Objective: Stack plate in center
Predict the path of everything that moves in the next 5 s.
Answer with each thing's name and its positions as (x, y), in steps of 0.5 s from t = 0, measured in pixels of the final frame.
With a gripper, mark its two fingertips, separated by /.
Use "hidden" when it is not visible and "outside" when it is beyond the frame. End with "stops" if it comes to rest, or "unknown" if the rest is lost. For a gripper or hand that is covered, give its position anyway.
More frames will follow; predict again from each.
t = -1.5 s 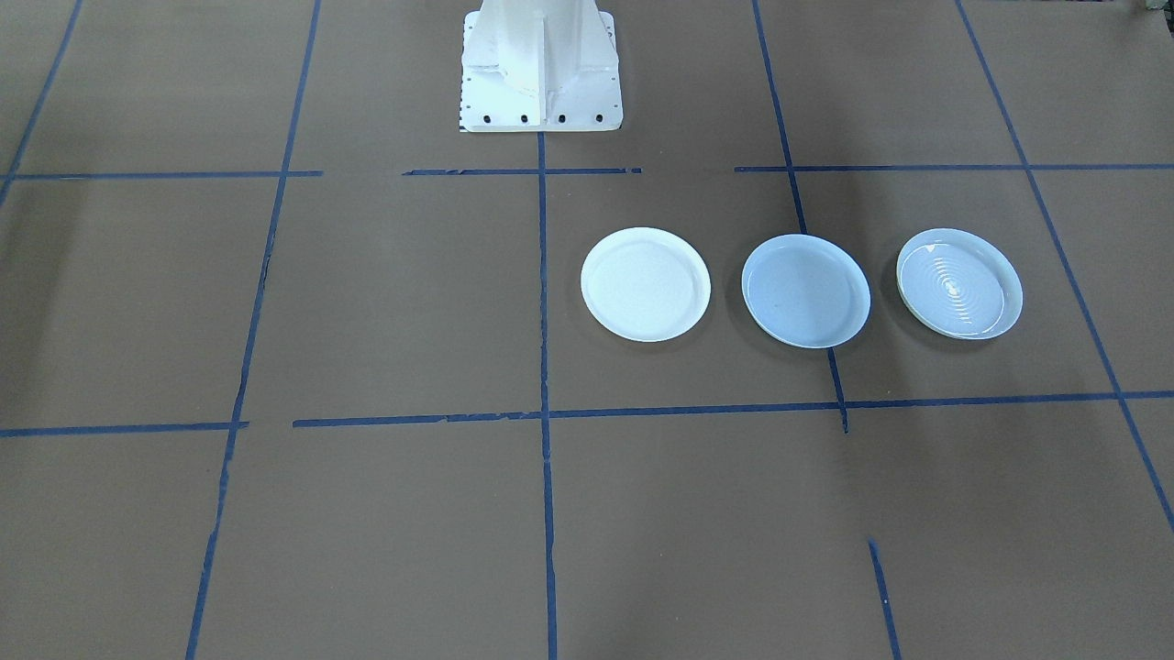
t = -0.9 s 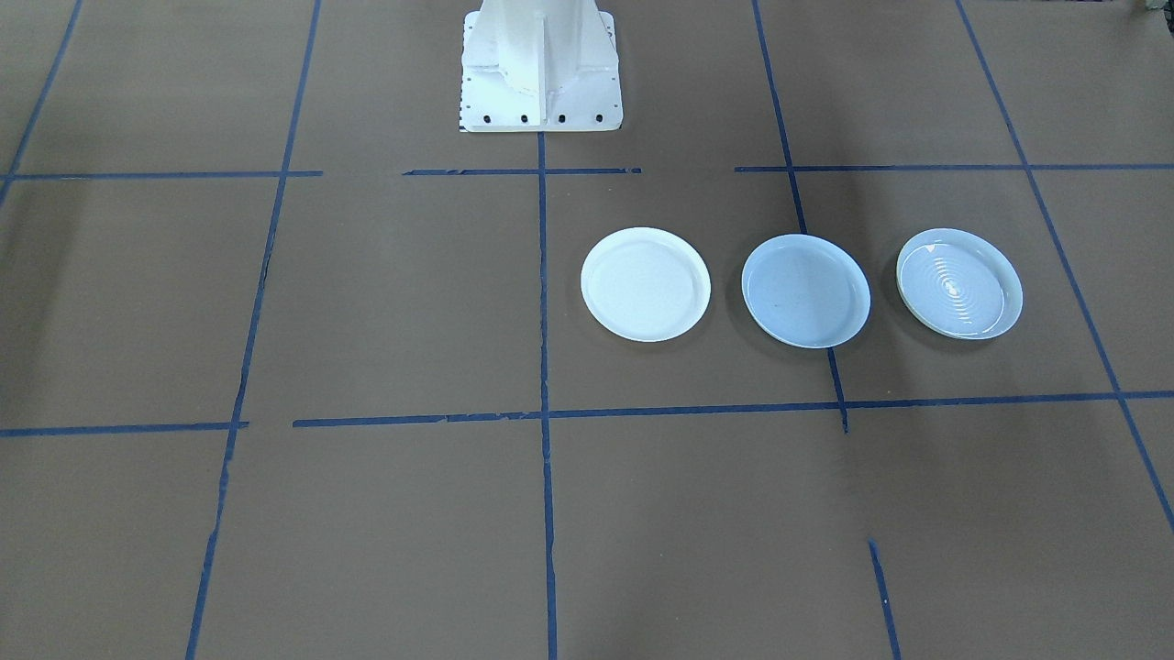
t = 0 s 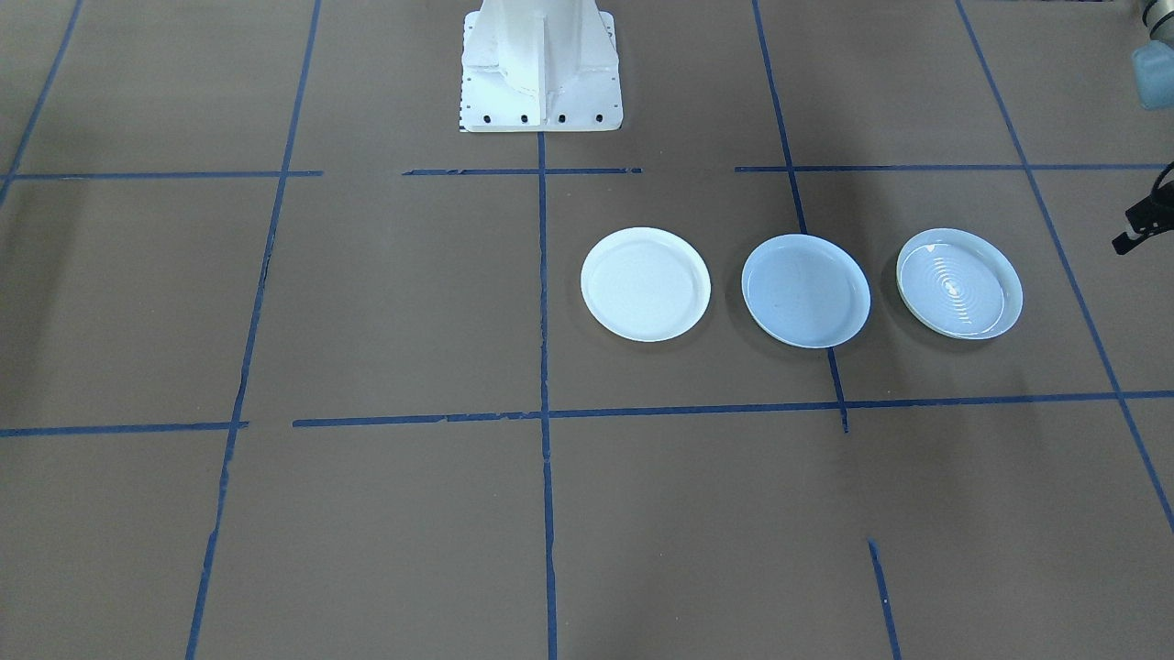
black gripper: (1117, 249)/(1167, 251) (1070, 262)/(1122, 264) (1023, 275)/(1077, 277) (997, 280)/(1051, 282) (993, 280)/(1037, 283) (999, 282)/(1023, 285) (1003, 284)/(1011, 286) (1002, 281)/(1010, 283) (1003, 277)/(1011, 279) (1012, 268)/(1020, 268) (1018, 259)/(1028, 259)

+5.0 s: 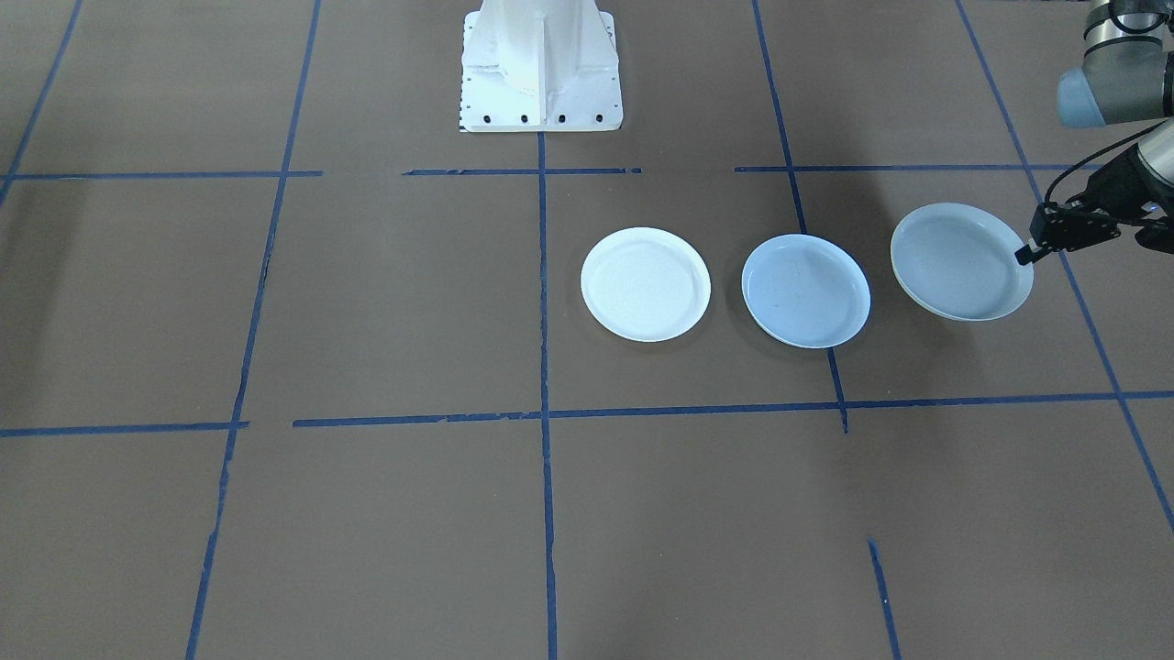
light blue plate: (961, 262) (904, 272) (847, 283) (807, 290) stops
black gripper: (1020, 259)/(1029, 259) (957, 261)/(971, 261) (895, 263)/(913, 264) (846, 259)/(876, 262) (820, 249)/(868, 254) (756, 256)/(803, 256) (696, 262)/(742, 259) (681, 262)/(723, 260) (675, 267)/(716, 267) (684, 266)/(713, 266) (693, 264)/(710, 264)

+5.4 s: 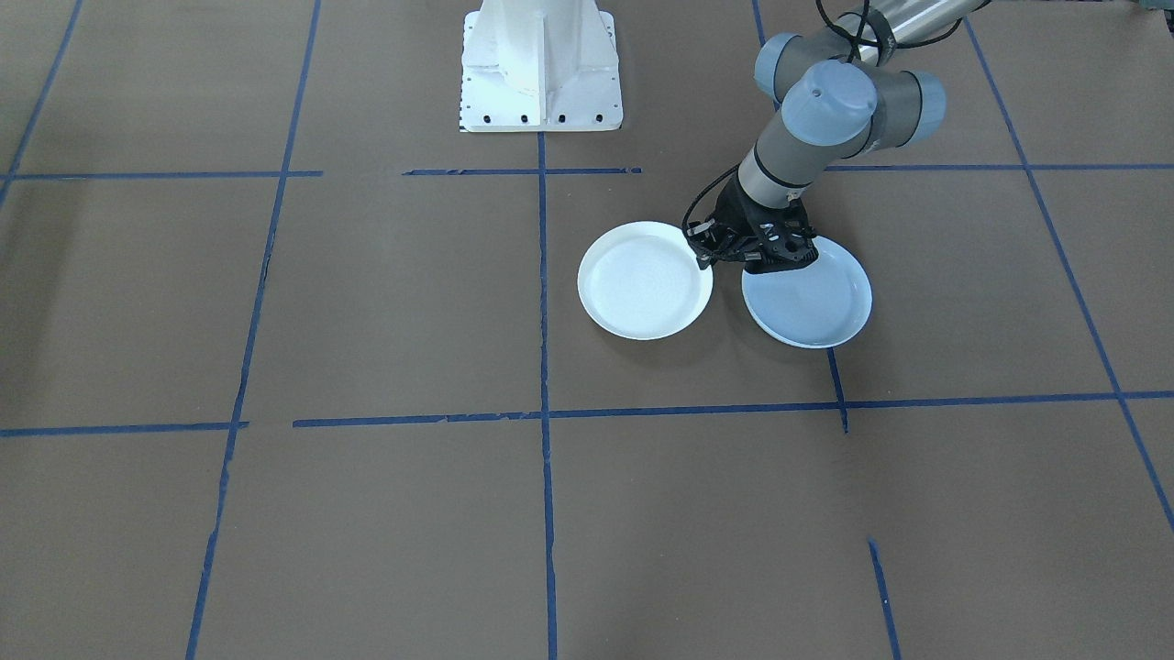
white plate: (644, 280) (697, 271) (750, 261) (795, 259) (814, 271) (810, 280) stops
black gripper: (701, 262)/(708, 262) (756, 256)/(763, 256) (811, 250)/(818, 250) (857, 250)/(864, 250) (877, 261)/(888, 261) (876, 262)/(905, 265) (881, 264)/(927, 268) (971, 263)/(1019, 265) (1061, 261)/(1110, 262) (1117, 260)/(1167, 260) outside

